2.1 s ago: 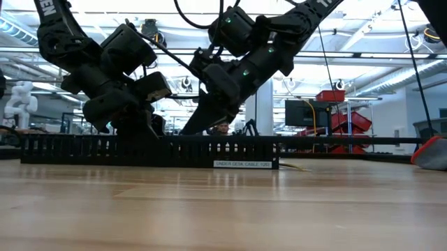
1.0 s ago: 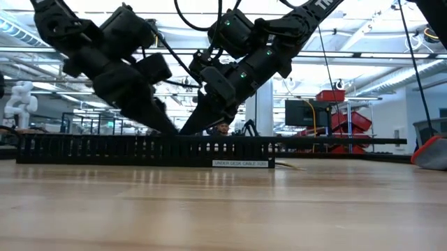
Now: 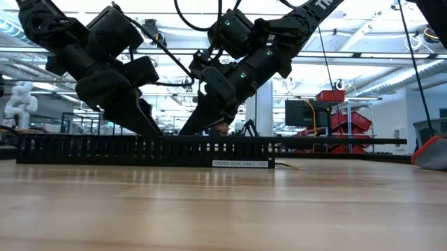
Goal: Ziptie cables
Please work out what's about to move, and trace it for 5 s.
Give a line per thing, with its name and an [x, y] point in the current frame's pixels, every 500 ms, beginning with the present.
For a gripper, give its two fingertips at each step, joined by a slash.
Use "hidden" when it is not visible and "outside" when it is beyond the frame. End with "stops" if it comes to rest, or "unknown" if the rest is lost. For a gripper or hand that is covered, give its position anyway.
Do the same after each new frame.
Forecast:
long black duct cover: [276, 139] [276, 139] [276, 139] [276, 139] [276, 139] [269, 139] [262, 139] [263, 139] [263, 139] [260, 139] [268, 140]
robot's left gripper: [162, 138]/[154, 136] [162, 139]/[154, 137] [162, 152]/[153, 152] [162, 156]/[153, 157] [160, 157]/[154, 158] [161, 156]/[155, 156] [161, 156]/[155, 156] [161, 160]/[156, 162] [161, 162]/[157, 163] [163, 161]/[158, 162] [166, 158]/[162, 159]
robot's right gripper: [187, 153]/[187, 153] [187, 153]/[187, 153] [187, 153]/[187, 153] [187, 153]/[187, 153] [187, 152]/[187, 152] [181, 151]/[181, 151] [168, 153]/[168, 153] [170, 152]/[170, 152] [174, 151]/[174, 151] [168, 152]/[168, 152] [170, 133]/[171, 135]

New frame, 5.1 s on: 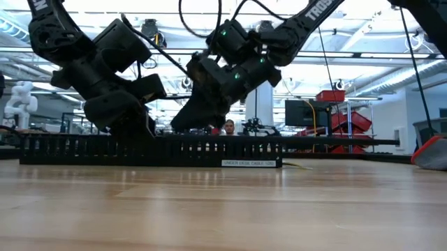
black slotted cable duct: [151, 151] [151, 151] [147, 151] [147, 151] [147, 151] [147, 151] [145, 151] [142, 150] [141, 150] stops
long black duct cover: [270, 140] [271, 140] [272, 139] [272, 139] [272, 139] [271, 139] [260, 139] [251, 138] stops
thin yellow and black wire bundle: [188, 161] [188, 161] [185, 161] [185, 161] [185, 161] [185, 161] [183, 161] [179, 160] [177, 160] stops
robot's left gripper: [166, 158]/[162, 159] [171, 154]/[166, 154] [150, 138]/[142, 136] [149, 155]/[139, 157] [158, 148]/[150, 149] [157, 147]/[151, 148] [158, 147]/[152, 147] [156, 148]/[152, 147] [158, 144]/[153, 144] [161, 134]/[150, 133] [140, 140]/[128, 143]
robot's right gripper: [171, 126]/[173, 130] [187, 130]/[190, 133] [187, 141]/[187, 141] [188, 143]/[188, 143] [187, 143]/[187, 143] [187, 143]/[187, 143] [177, 150]/[177, 150] stops

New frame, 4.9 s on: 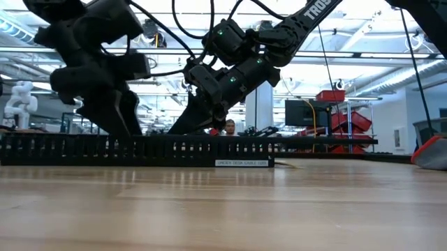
long black duct cover: [249, 139] [250, 139] [250, 139] [246, 139] [240, 139] [239, 139] [240, 139] [240, 139] [239, 139] [235, 139] [232, 139]
robot's left gripper: [140, 138]/[128, 140] [139, 148]/[132, 150] [142, 149]/[137, 149] [144, 149]/[140, 149] [146, 152]/[142, 152] [145, 152]/[142, 152] [145, 152]/[142, 152] [145, 153]/[141, 152] [145, 153]/[141, 152] [146, 151]/[143, 150] [148, 150]/[144, 149]
robot's right gripper: [175, 149]/[175, 149] [175, 149]/[175, 149] [176, 150]/[176, 150] [168, 142]/[168, 142] [163, 144]/[163, 144] [159, 134]/[160, 135] [173, 107]/[175, 110] [173, 117]/[173, 117] [171, 134]/[171, 134] [165, 132]/[165, 132] [149, 133]/[149, 133]

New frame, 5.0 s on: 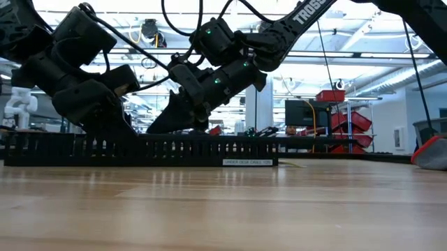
black slotted cable duct: [141, 151] [140, 151] [140, 151] [145, 151] [150, 151] [151, 151] stops
thin yellow and black wire bundle: [179, 160] [180, 160] [180, 160] [183, 160] [186, 160] [187, 160] stops
robot's left gripper: [148, 150]/[144, 149] [156, 135]/[148, 133] [124, 148]/[114, 148] [122, 162]/[117, 165] [127, 161]/[122, 163] [128, 160]/[123, 161] stops
robot's right gripper: [149, 133]/[149, 133] [149, 134]/[149, 134] [150, 136]/[150, 136] [152, 137]/[152, 137] [149, 134]/[149, 134] [161, 101]/[162, 104] [168, 119]/[168, 119] [166, 131]/[166, 131] [161, 131]/[161, 131] [156, 128]/[156, 128] [145, 132]/[145, 132]

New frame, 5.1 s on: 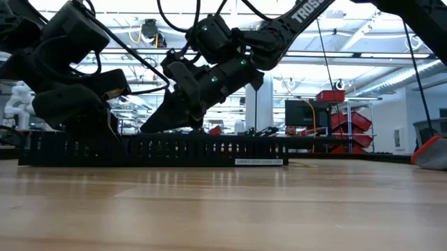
black slotted cable duct: [154, 151] [154, 151] [154, 151] [158, 149] [163, 147] [161, 146] [161, 148] [162, 149] [163, 151] [161, 151] [159, 151]
long black duct cover: [232, 139] [232, 139] [228, 139] [235, 138] [243, 137] [237, 137] [237, 137] [237, 138] [237, 139] [235, 139] [230, 139]
thin yellow and black wire bundle: [191, 160] [191, 160] [191, 160] [196, 159] [202, 158] [201, 157] [202, 158] [203, 160] [203, 161] [201, 161] [198, 161]
robot's left gripper: [130, 159]/[125, 159] [130, 159]/[125, 160] [130, 159]/[125, 159] [131, 158]/[125, 159] [136, 145]/[126, 150] [135, 146]/[127, 148] [147, 141]/[139, 139] [125, 143]/[113, 144] [98, 164]/[84, 170] [108, 166]/[98, 170] [105, 170]/[95, 174]
robot's right gripper: [143, 131]/[143, 131] [150, 107]/[151, 108] [161, 133]/[161, 133] [149, 133]/[149, 133] [149, 131]/[149, 131] [149, 132]/[149, 132] [151, 136]/[151, 136] [153, 137]/[153, 137] [154, 138]/[154, 138] [153, 141]/[153, 141] [150, 138]/[150, 138]

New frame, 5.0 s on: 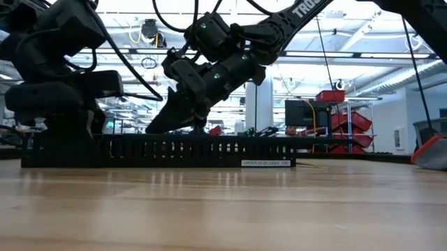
black slotted cable duct: [159, 151] [162, 151] [166, 151] [169, 151] [172, 151] [172, 151] [175, 151] stops
long black duct cover: [230, 139] [232, 139] [236, 139] [241, 139] [240, 139] [233, 139] stops
thin yellow and black wire bundle: [198, 161] [201, 161] [205, 161] [210, 161] [211, 161] stops
robot's left gripper: [105, 170]/[95, 174] [110, 168]/[100, 173] [112, 167]/[102, 171] [117, 165]/[105, 168] [124, 159]/[116, 163] [123, 168]/[116, 174] [126, 168]/[118, 174] [131, 165]/[122, 171] [140, 142]/[131, 146] [90, 131]/[78, 135] [93, 123]/[81, 126]
robot's right gripper: [150, 138]/[150, 138] [142, 135]/[142, 135] [149, 110]/[150, 111] [161, 117]/[163, 119] [164, 120]/[165, 121] [160, 133]/[161, 134] [147, 141]/[147, 141] [138, 134]/[138, 134] [135, 122]/[136, 123] [126, 94]/[128, 96] [126, 96]/[128, 99]

